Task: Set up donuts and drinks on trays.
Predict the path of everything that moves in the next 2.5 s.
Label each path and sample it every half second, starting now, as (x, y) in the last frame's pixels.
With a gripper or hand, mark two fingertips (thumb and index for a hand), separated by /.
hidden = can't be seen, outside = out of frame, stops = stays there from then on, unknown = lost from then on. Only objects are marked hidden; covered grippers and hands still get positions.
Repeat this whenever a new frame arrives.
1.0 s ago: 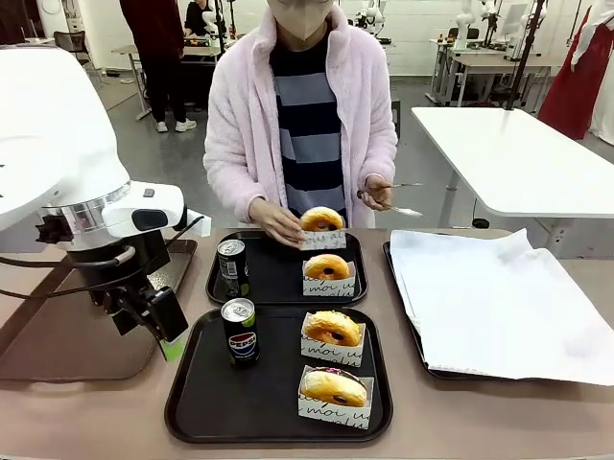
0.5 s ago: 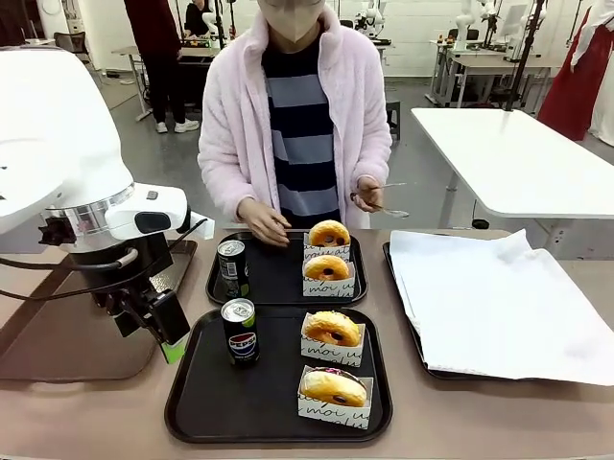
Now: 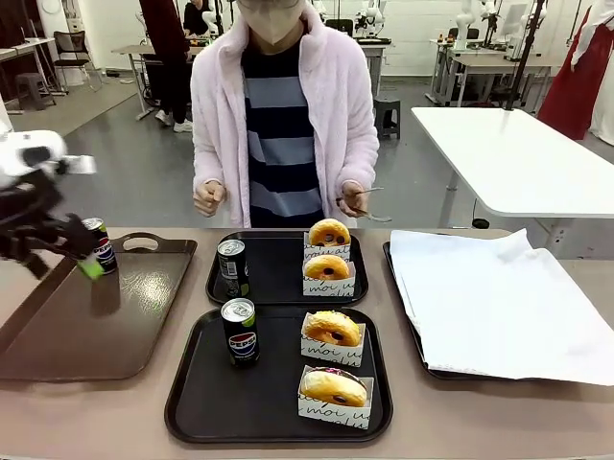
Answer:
metal tongs: (364, 204) (357, 200) (363, 197) (368, 192) (369, 188) (370, 186)
human hand on the left: (218, 198)/(213, 203) (213, 199)/(208, 204) (230, 200)/(224, 205) (248, 207)/(243, 212) outside outside
human hand on the right: (363, 195)/(362, 214) (356, 191)/(357, 211) (361, 188)/(364, 209) (366, 184)/(369, 206) stops
robot's left gripper: (91, 275)/(44, 275) (50, 268)/(2, 271) (35, 255)/outside outside outside outside

